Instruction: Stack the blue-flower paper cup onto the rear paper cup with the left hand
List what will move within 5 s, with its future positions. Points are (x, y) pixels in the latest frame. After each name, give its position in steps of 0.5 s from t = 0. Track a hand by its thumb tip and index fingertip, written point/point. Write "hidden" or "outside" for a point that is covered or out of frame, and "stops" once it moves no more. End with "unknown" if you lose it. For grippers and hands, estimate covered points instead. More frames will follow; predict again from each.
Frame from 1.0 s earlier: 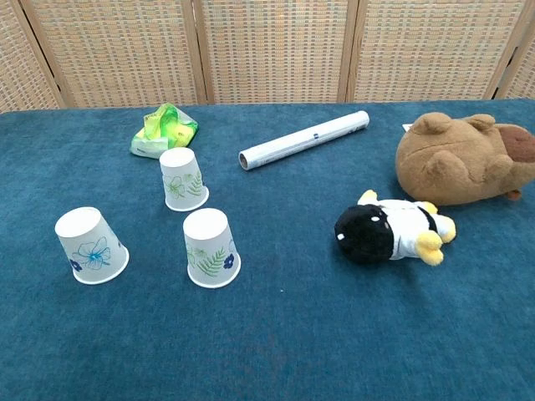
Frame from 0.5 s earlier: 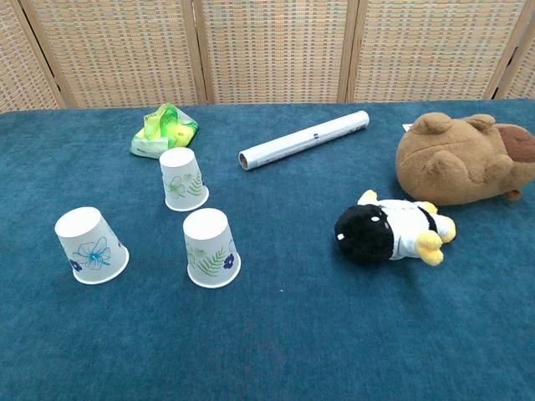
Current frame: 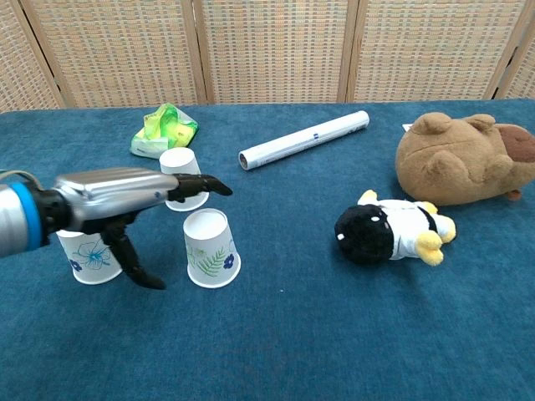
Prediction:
paper cup with green fern and small dark blue flower: (211, 249) (212, 248) (216, 235) (214, 201) (176, 128) (156, 119) (158, 129) (170, 155) (170, 155) (170, 155) (174, 161)
silver and black robot hand: (164, 287)/(231, 193) (206, 273)/(232, 222) (215, 257)/(228, 215) (214, 220)/(222, 180) (181, 143)/(182, 106) (163, 129)/(162, 97) (166, 140)/(164, 109) (174, 145)/(204, 78) (178, 131)/(222, 42) (122, 166)/(165, 74) (152, 197)/(194, 108)

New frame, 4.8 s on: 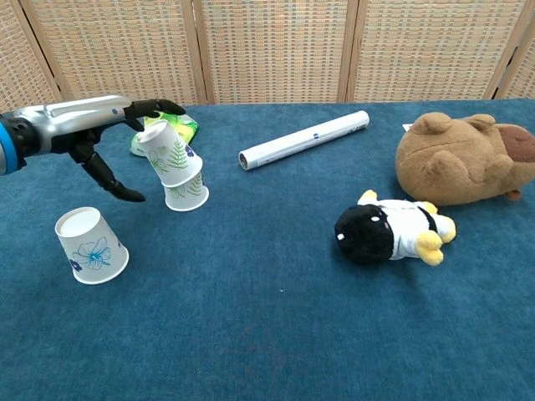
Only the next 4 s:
paper cup with green fern and small dark blue flower: (170, 155) (180, 170) stops
paper cup with large blue flower: (92, 246) (92, 246) (92, 246) (92, 246) (91, 239) (104, 145) (147, 119) (159, 122) (169, 141)
silver and black robot hand: (144, 199)/(185, 113) (163, 195)/(208, 100) (80, 249)/(150, 157) (67, 274)/(132, 193) (85, 251)/(116, 216) (103, 151)/(122, 126) (146, 124)/(163, 102) (157, 127)/(174, 106) (164, 130)/(189, 97)

